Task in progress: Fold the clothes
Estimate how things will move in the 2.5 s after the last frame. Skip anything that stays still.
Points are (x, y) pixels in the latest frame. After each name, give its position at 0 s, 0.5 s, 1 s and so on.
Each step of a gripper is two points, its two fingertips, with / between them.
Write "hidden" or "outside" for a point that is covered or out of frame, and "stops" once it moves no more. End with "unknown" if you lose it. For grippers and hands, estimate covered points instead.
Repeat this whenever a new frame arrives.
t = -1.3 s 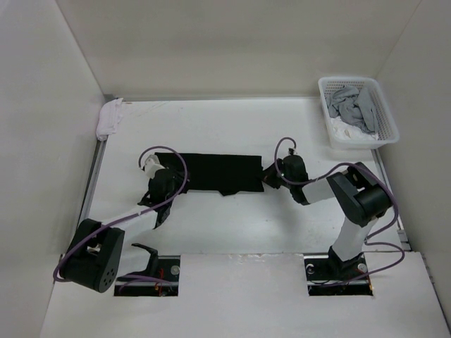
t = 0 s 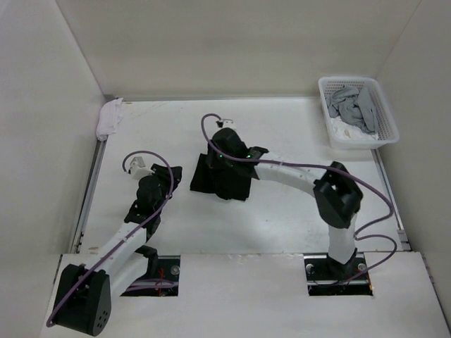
robot's left gripper: (176, 171)/(180, 167) (187, 172)/(191, 169) (201, 176)/(205, 173) (193, 178)/(198, 173) (163, 175)/(173, 167) (151, 187)/(162, 177)
robot's right gripper: (208, 160)/(208, 160) (206, 166)/(208, 166) (236, 168)/(236, 168) (247, 162)/(247, 162) (251, 168)/(263, 170) (253, 168)/(267, 171)

